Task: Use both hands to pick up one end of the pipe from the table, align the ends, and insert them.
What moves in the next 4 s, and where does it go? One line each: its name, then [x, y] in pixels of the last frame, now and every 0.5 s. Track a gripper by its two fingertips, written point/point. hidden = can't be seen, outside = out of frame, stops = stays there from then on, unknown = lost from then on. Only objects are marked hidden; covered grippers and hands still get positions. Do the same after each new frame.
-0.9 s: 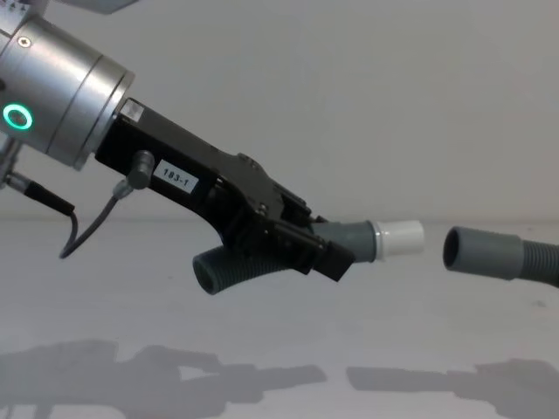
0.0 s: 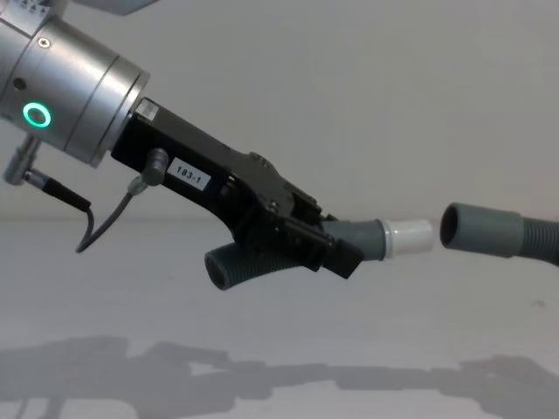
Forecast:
gray hose with white connector: [319, 247] [322, 243] [324, 242] [325, 242] stops
gray hose with gray cuff: [507, 233] [504, 245] [502, 245] [501, 237] [500, 236] [500, 239] [498, 235] [495, 231] [493, 226]
robot's right gripper: [557, 256]/[552, 238] [551, 267]/[546, 248] [547, 267]/[542, 249] [543, 258]/[539, 241] [543, 257]/[539, 239] [544, 260]/[539, 241] [541, 257]/[536, 239] [537, 250]/[532, 232] [535, 240]/[530, 222]

